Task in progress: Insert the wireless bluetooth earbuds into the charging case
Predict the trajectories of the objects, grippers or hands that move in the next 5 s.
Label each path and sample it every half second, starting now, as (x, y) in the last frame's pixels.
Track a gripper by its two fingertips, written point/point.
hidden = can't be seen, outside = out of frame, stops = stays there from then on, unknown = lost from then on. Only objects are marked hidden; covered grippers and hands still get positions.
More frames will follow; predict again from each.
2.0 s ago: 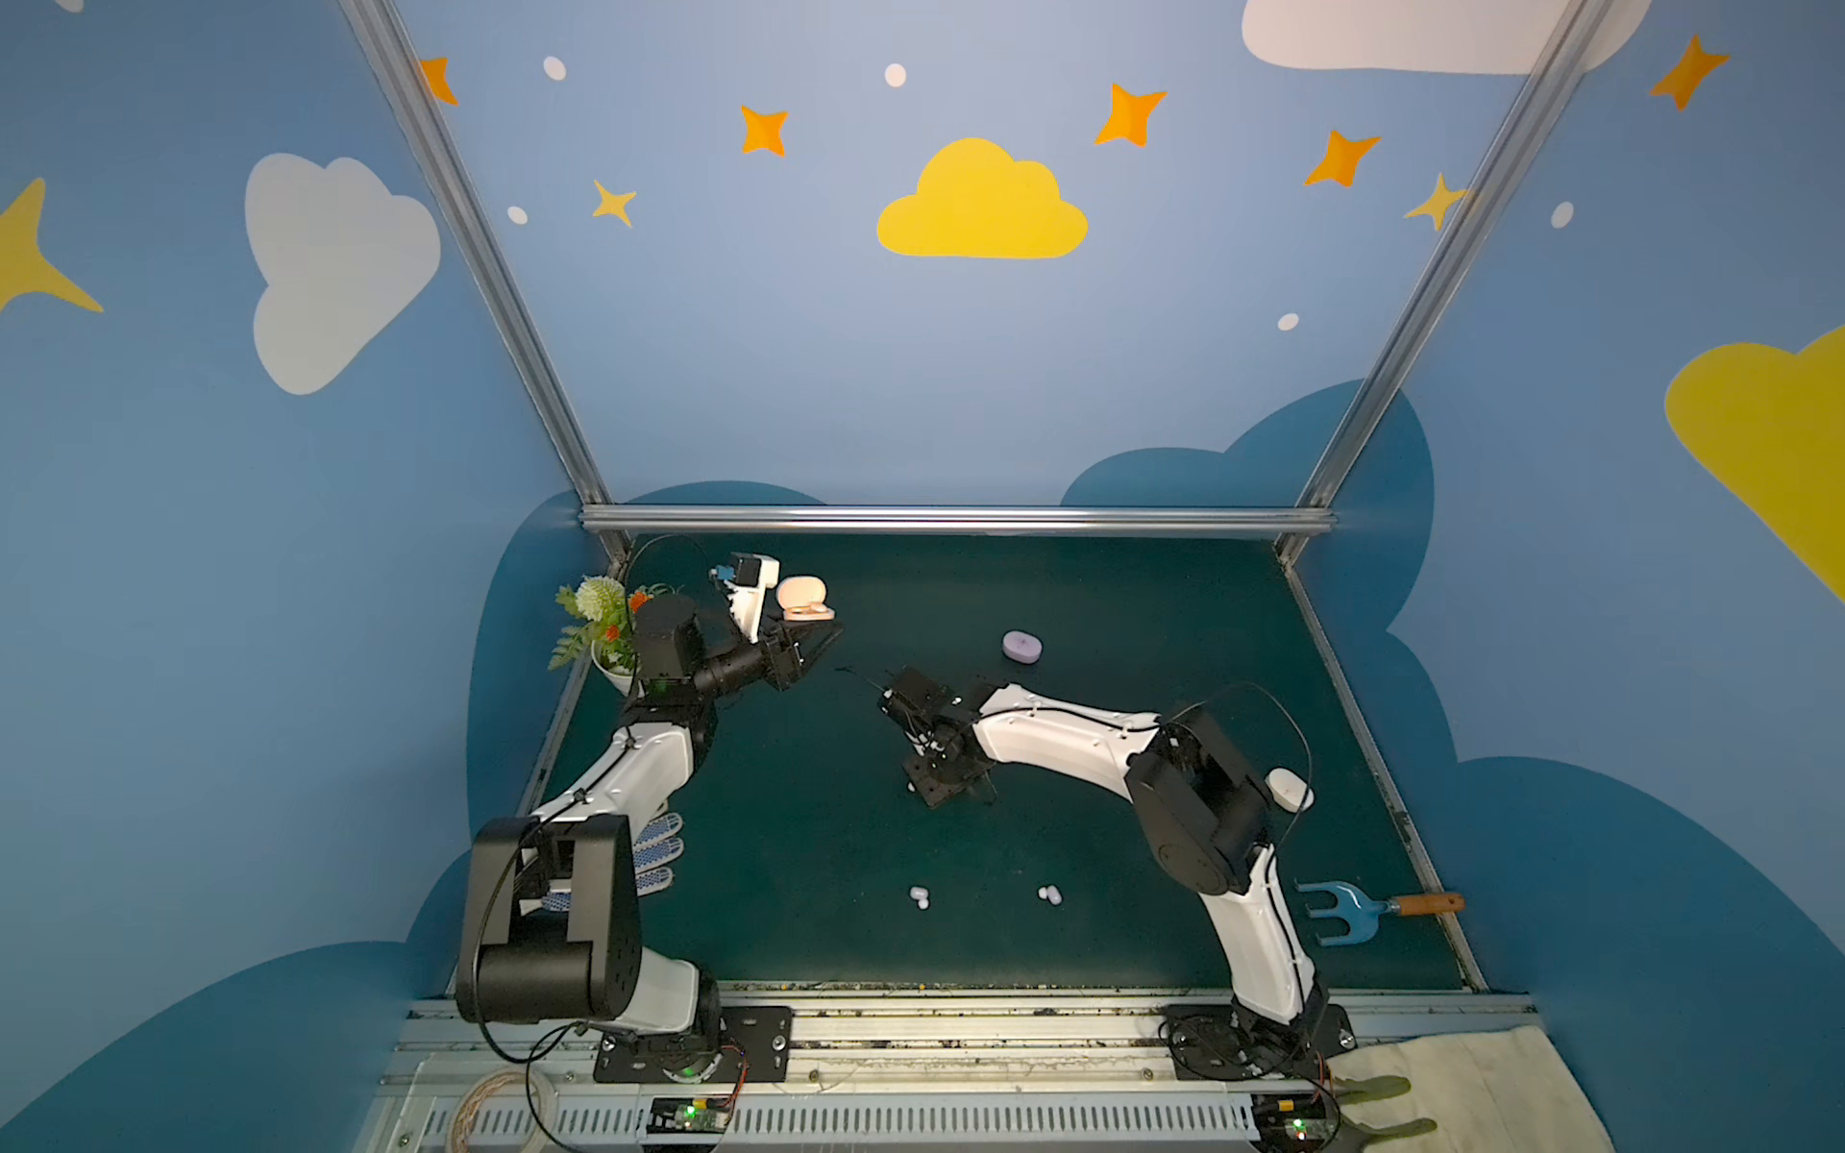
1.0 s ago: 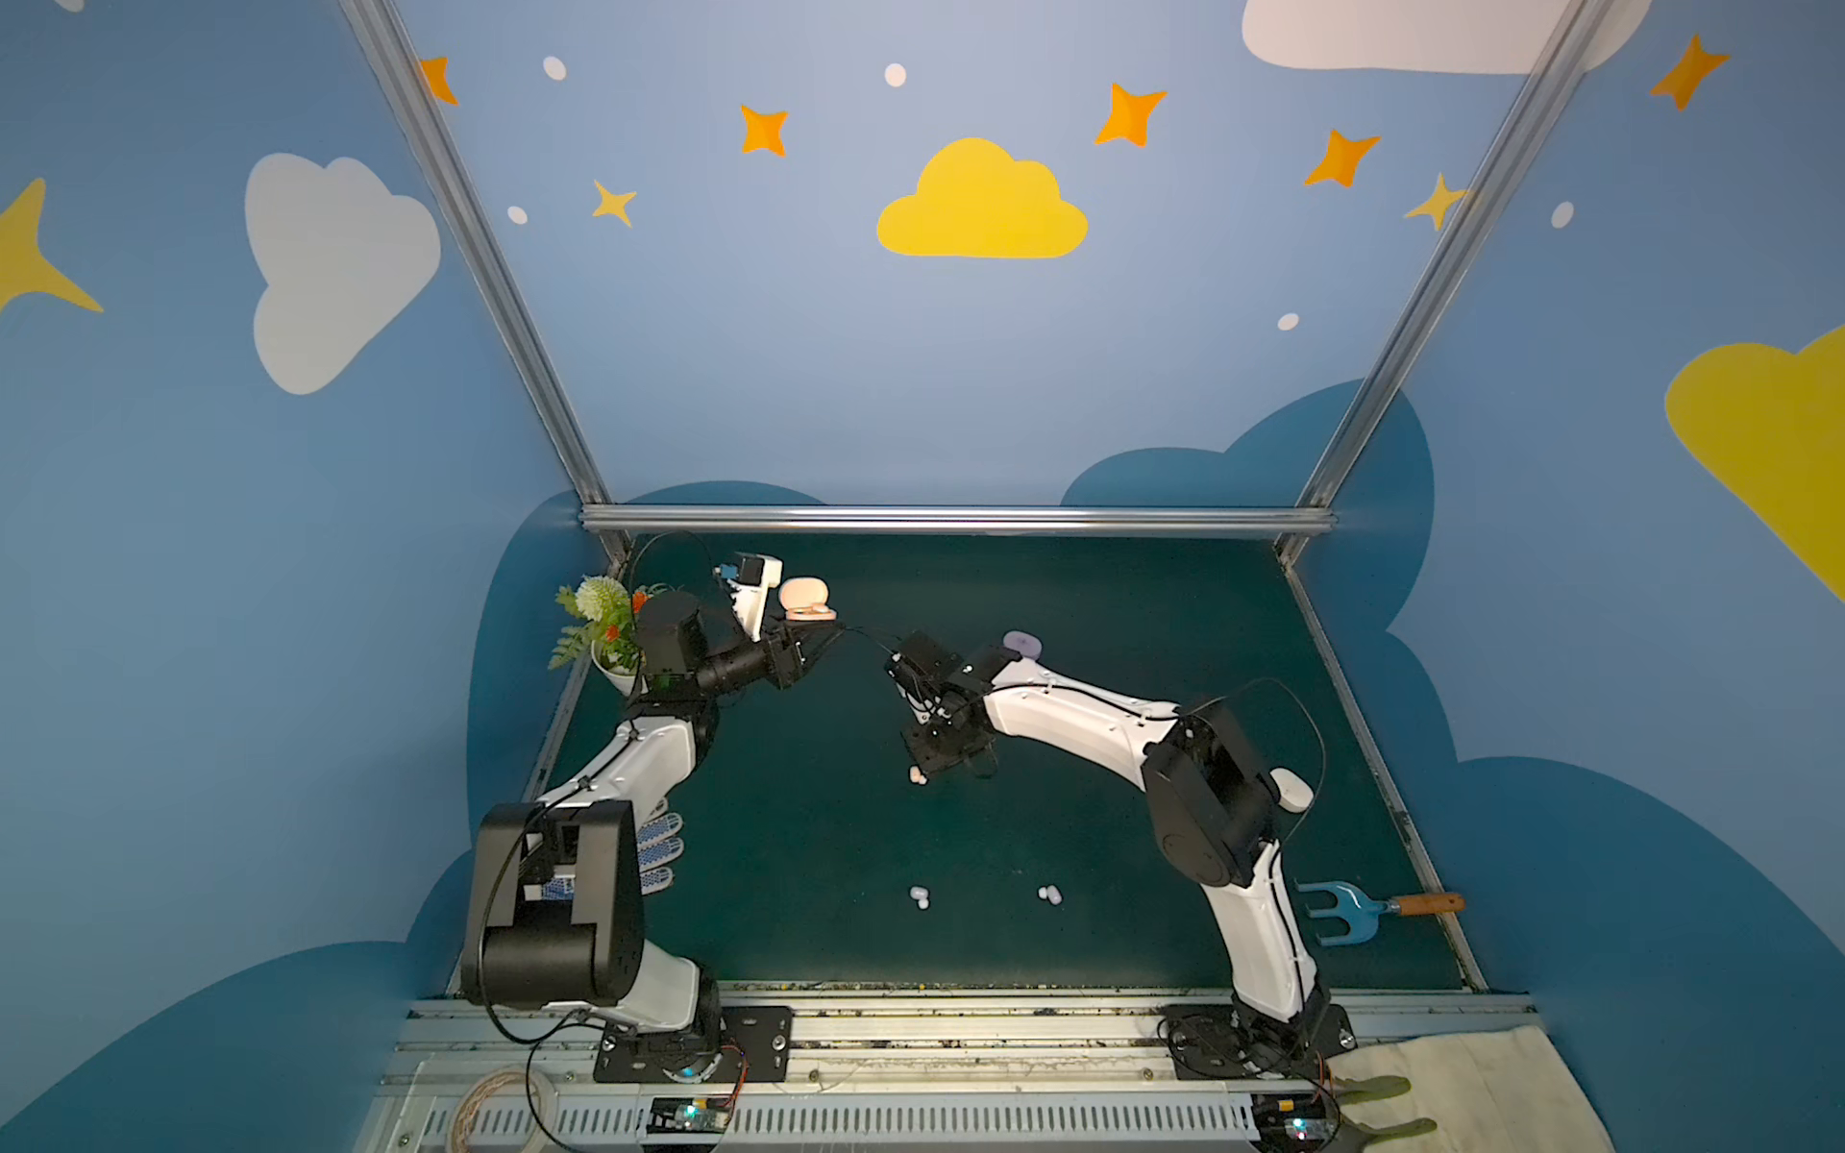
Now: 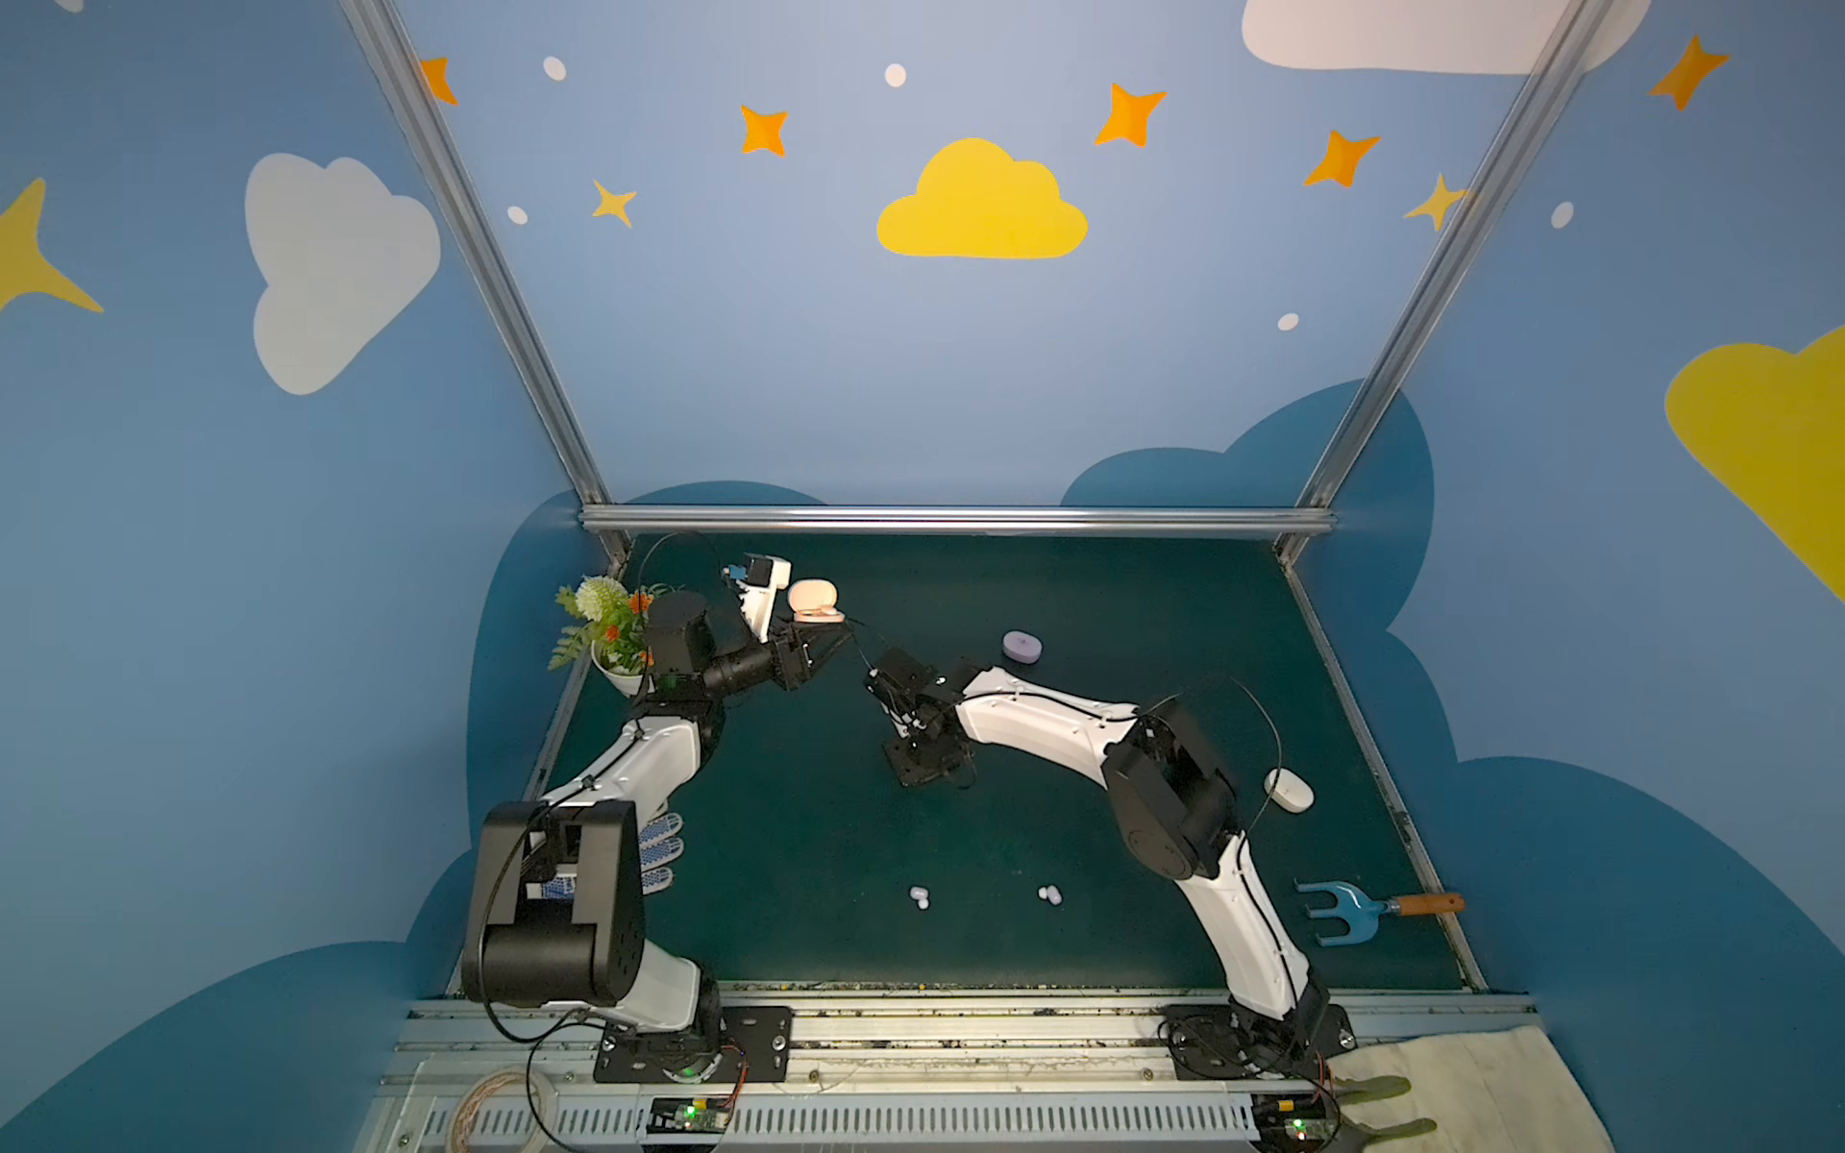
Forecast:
pink charging case: (816, 602) (823, 604) (856, 614) (913, 638) (983, 674) (1018, 690) (1032, 686) stops
left gripper: (848, 626)/(827, 614) (854, 629)/(834, 616) (887, 644)/(868, 628) (941, 671)/(925, 653) (1005, 713)/(992, 689) (1038, 728)/(1027, 702) (1052, 724)/(1041, 698) stops
right gripper: (905, 784)/(922, 787) (911, 786)/(925, 789) (944, 788)/(956, 791) (998, 761)/(1009, 765) (1032, 705)/(1037, 715) (1032, 684)/(1035, 696) (1017, 680)/(1020, 692) (1010, 678)/(1013, 689) (1009, 677)/(1012, 689) (1011, 677)/(1014, 691) (1029, 669)/(1032, 683)

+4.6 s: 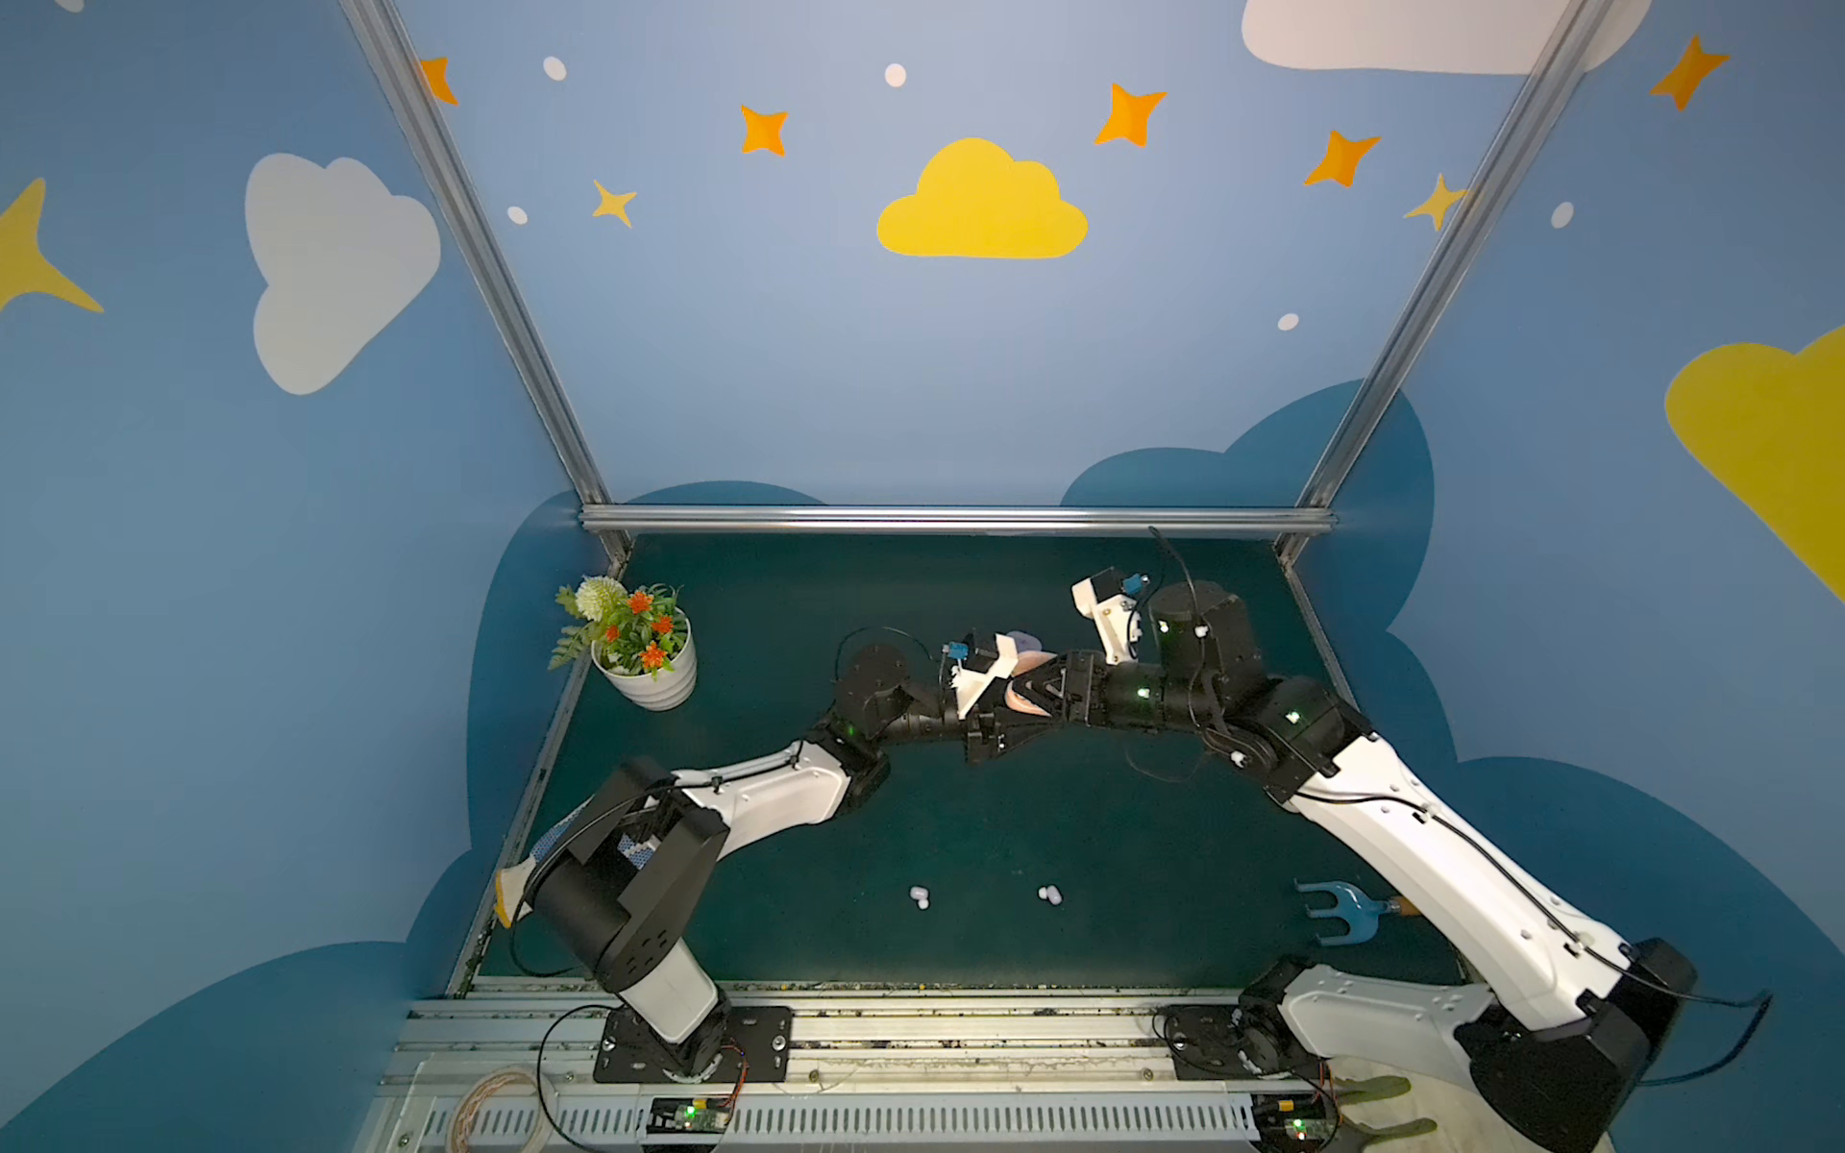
pink charging case: (1032, 686) (1032, 683) (1035, 686) (1034, 690) (1033, 699) (1036, 707) (1041, 718) (1041, 719) (1079, 726) (1157, 747) (1209, 778)
left gripper: (1052, 724)/(1041, 698) (1052, 721)/(1041, 695) (1052, 724)/(1041, 698) (1052, 724)/(1041, 699) (1052, 727)/(1042, 701) (1051, 732)/(1044, 705) (1049, 741)/(1044, 712) (1048, 751)/(1042, 711) (1040, 770)/(1037, 732) (1023, 780)/(1028, 763) (1009, 771)/(1019, 754)
right gripper: (1012, 677)/(1015, 692) (1032, 667)/(1035, 682) (1061, 634)/(1067, 649) (1050, 648)/(1056, 662) (1047, 679)/(1054, 699) (1046, 681)/(1059, 711) (1035, 692)/(1064, 724) (1031, 703)/(1051, 729) (1064, 712)/(1088, 736) (1137, 733)/(1167, 759) (1192, 764)/(1223, 790)

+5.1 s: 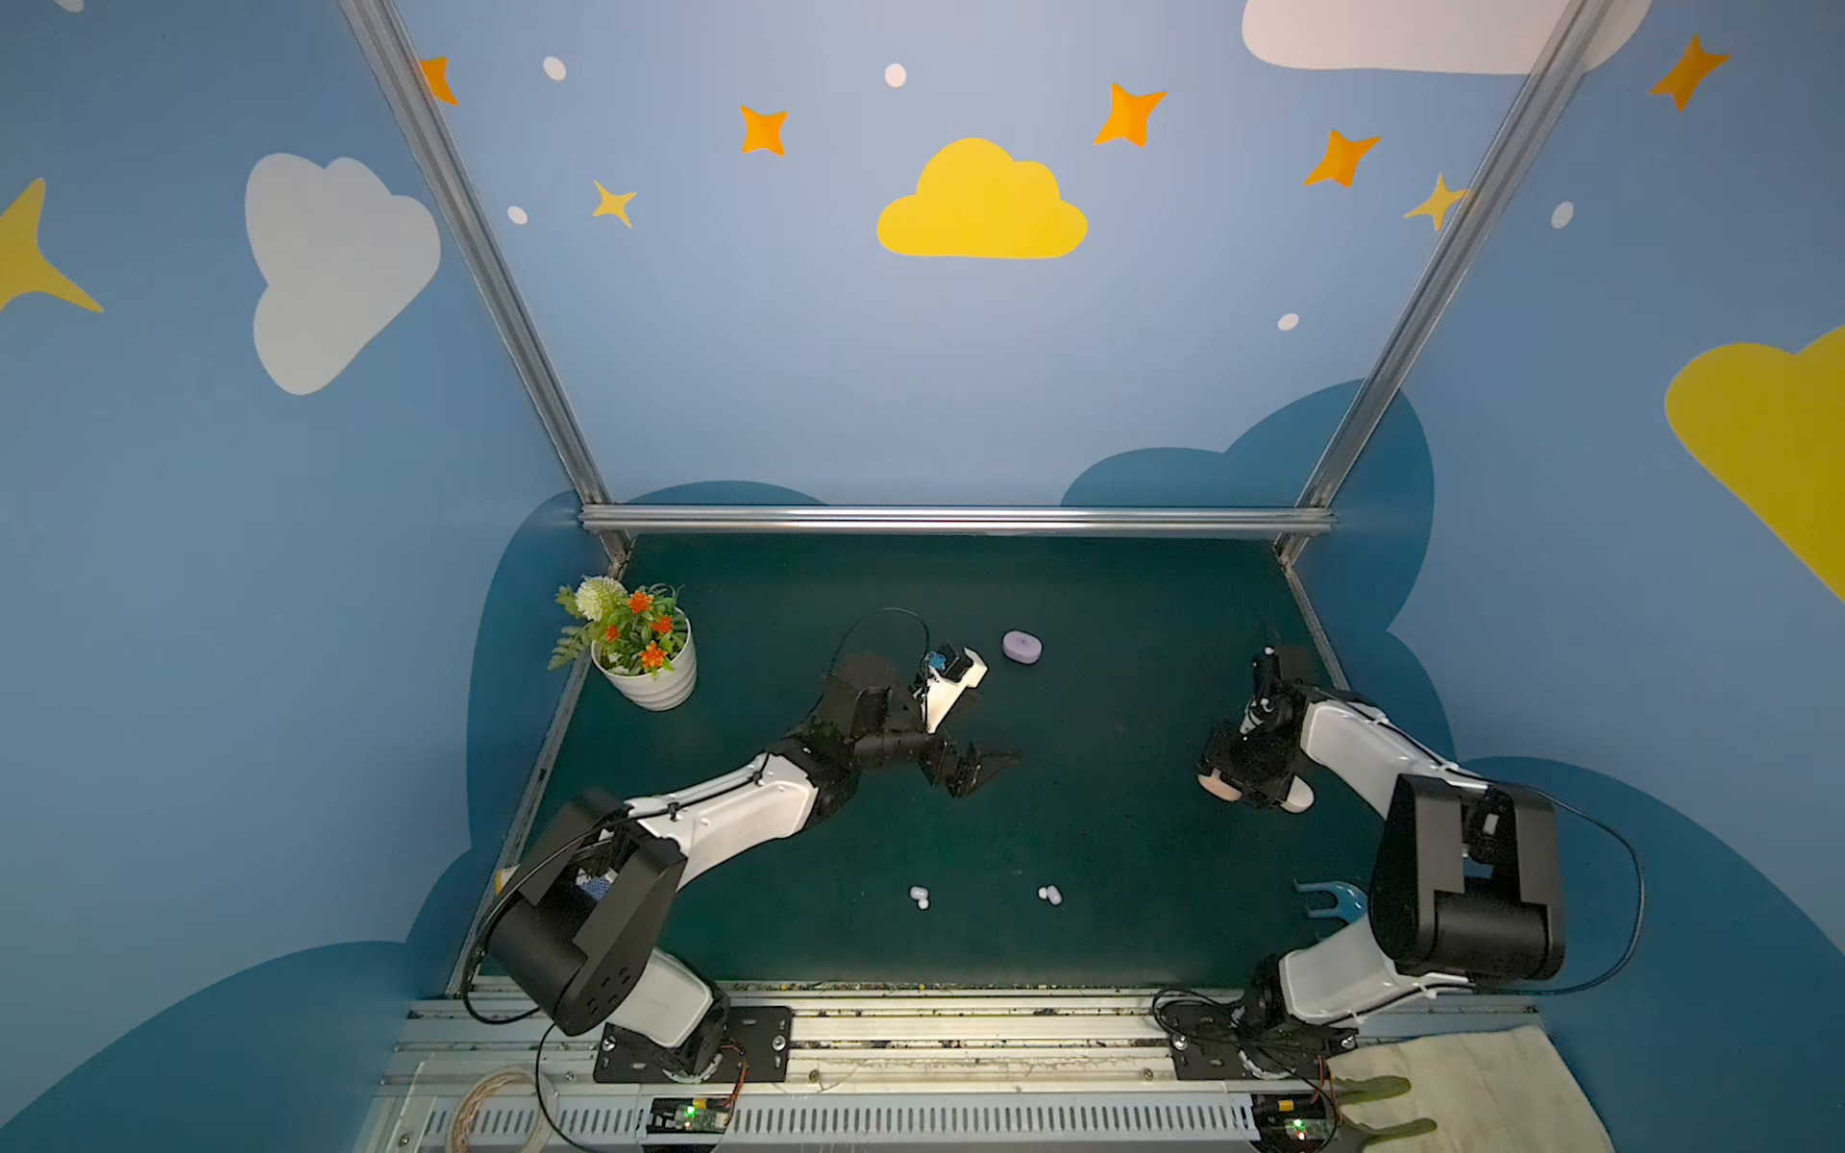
left gripper: (1006, 770)/(1018, 752) (995, 756)/(1009, 739) (985, 751)/(1000, 733) (969, 756)/(987, 734) (946, 775)/(967, 746) (936, 787)/(959, 755) (931, 784)/(954, 749) (930, 783)/(953, 747) (929, 782)/(952, 745) (931, 783)/(954, 749) (942, 794)/(965, 765)
right gripper: (1202, 770)/(1234, 796) (1201, 769)/(1237, 799) (1188, 756)/(1235, 790) (1133, 714)/(1186, 745) (1049, 657)/(1097, 685) (1010, 629)/(1053, 655) (997, 631)/(1041, 657) (1000, 636)/(1042, 658) (1002, 640)/(1043, 659) (1004, 649)/(1045, 666) (1003, 670)/(1041, 687)

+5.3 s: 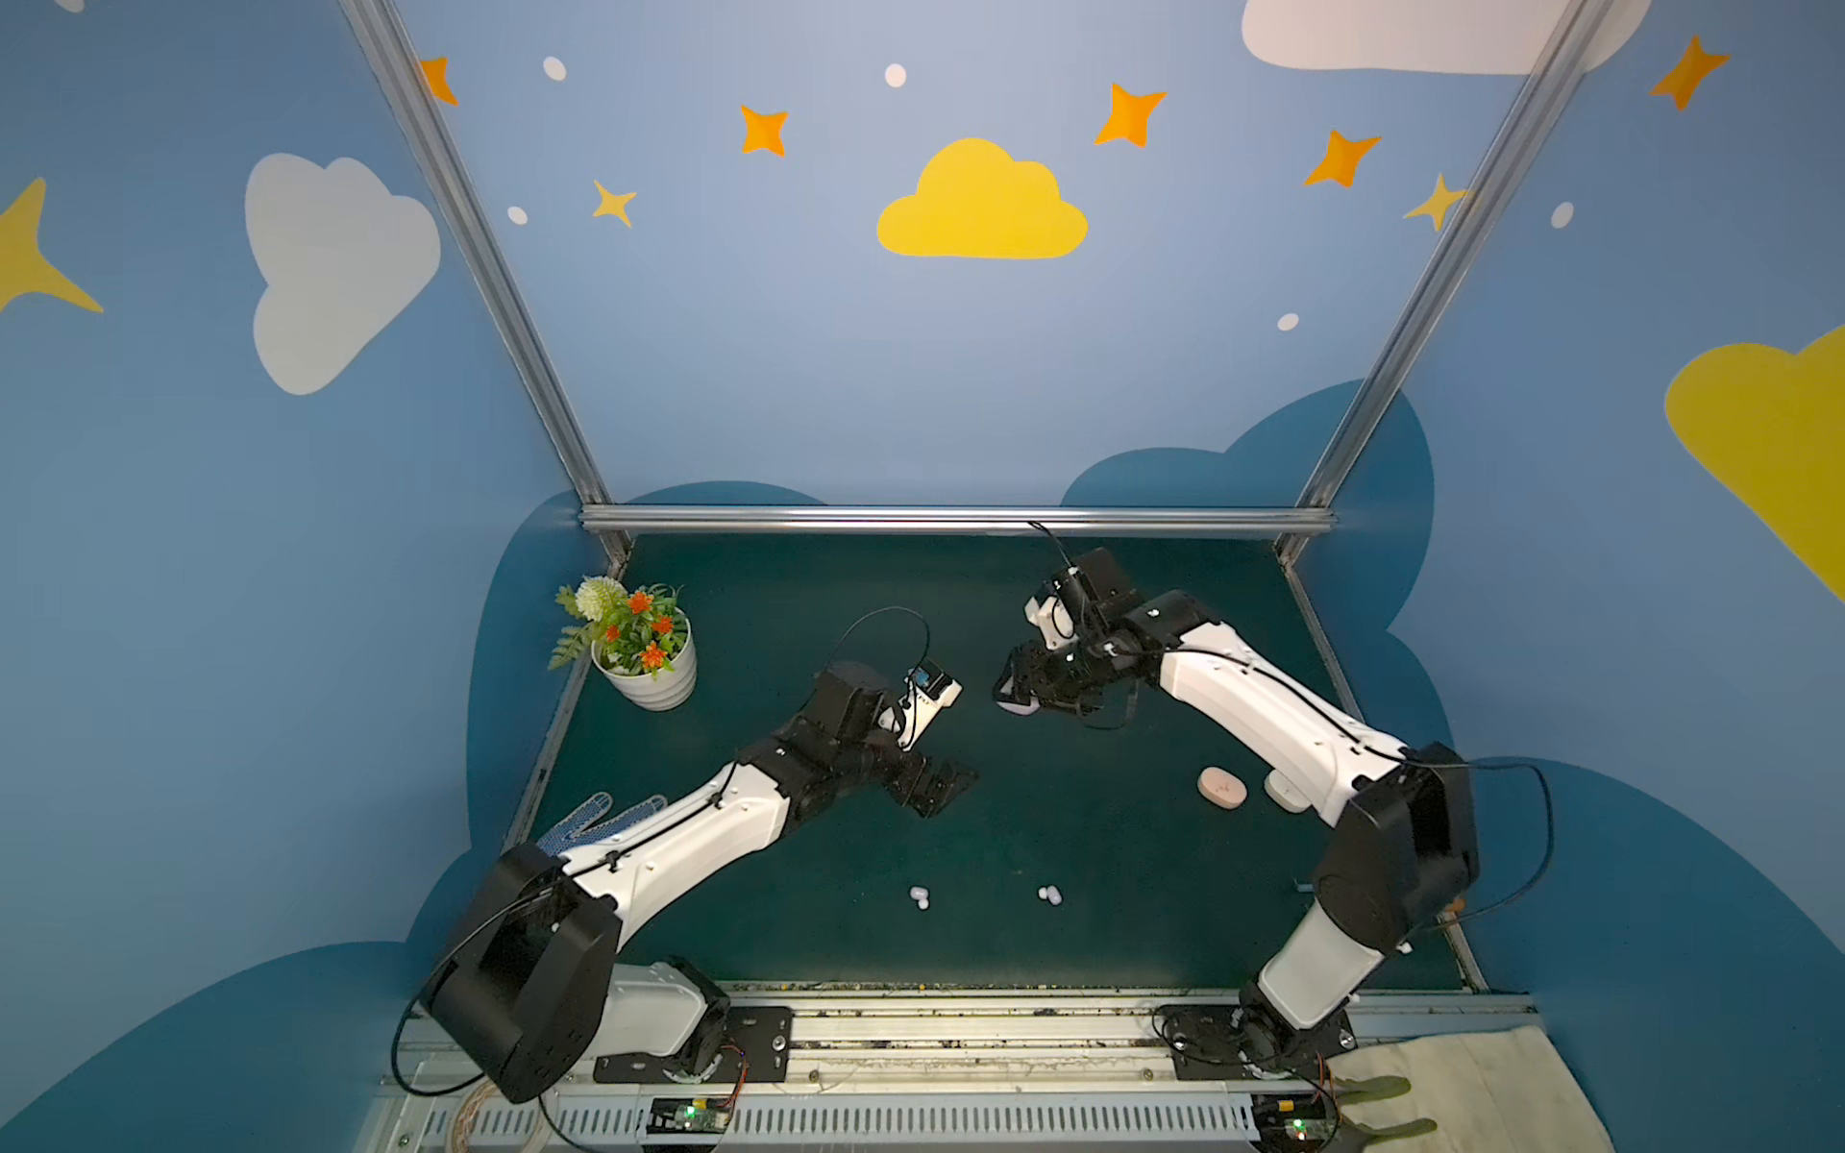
purple charging case: (1018, 698) (1020, 743) (1020, 752) stops
left gripper: (954, 804)/(977, 775) (1004, 801)/(1014, 778) (1030, 798)/(1024, 751) (1035, 784)/(1026, 747) (1038, 781)/(1029, 749) (1038, 781)/(1029, 749) (1038, 789)/(1032, 760) stops
right gripper: (997, 689)/(1032, 706) (1001, 734)/(1027, 758) (1004, 741)/(1029, 767) (1006, 741)/(1029, 767) (1009, 741)/(1032, 770) (1015, 735)/(1038, 773) (1045, 712)/(1066, 752) (1066, 751)/(1081, 792) (1051, 767)/(1066, 806) (1046, 765)/(1061, 801) (1050, 754)/(1067, 789)

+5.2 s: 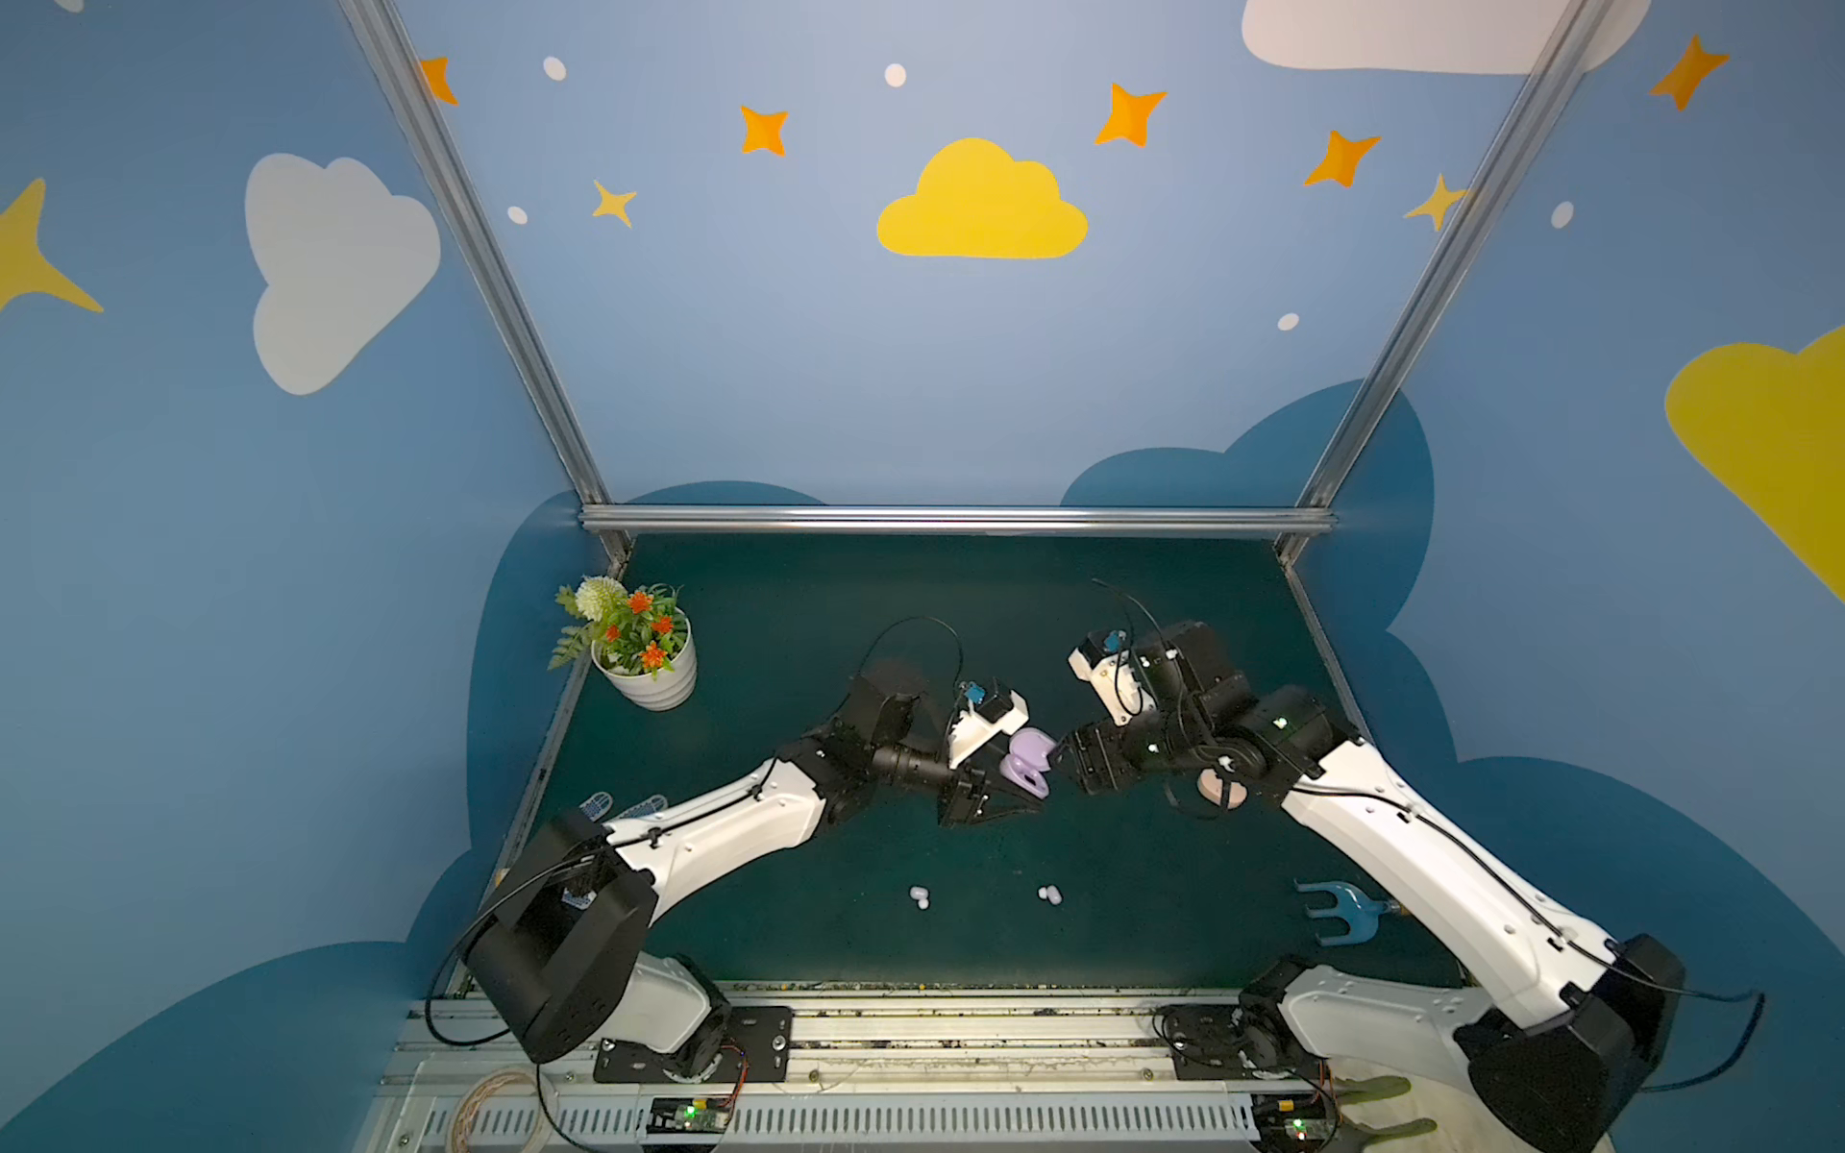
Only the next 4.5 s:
purple charging case: (1029, 761) (1006, 742) (983, 724) (958, 739) (944, 749) stops
left gripper: (1038, 798)/(1032, 770) (1018, 783)/(1010, 755) (997, 767)/(989, 741) (976, 782)/(966, 758) (964, 793)/(953, 770) stops
right gripper: (1052, 749)/(1070, 784) (1057, 784)/(1072, 811) (1061, 819)/(1075, 839) (1039, 864)/(1057, 884) (1022, 884)/(1042, 902) (1011, 884)/(1033, 902) (996, 881)/(1018, 896) (991, 880)/(1011, 895) (988, 877)/(1010, 891) (974, 871)/(997, 882)

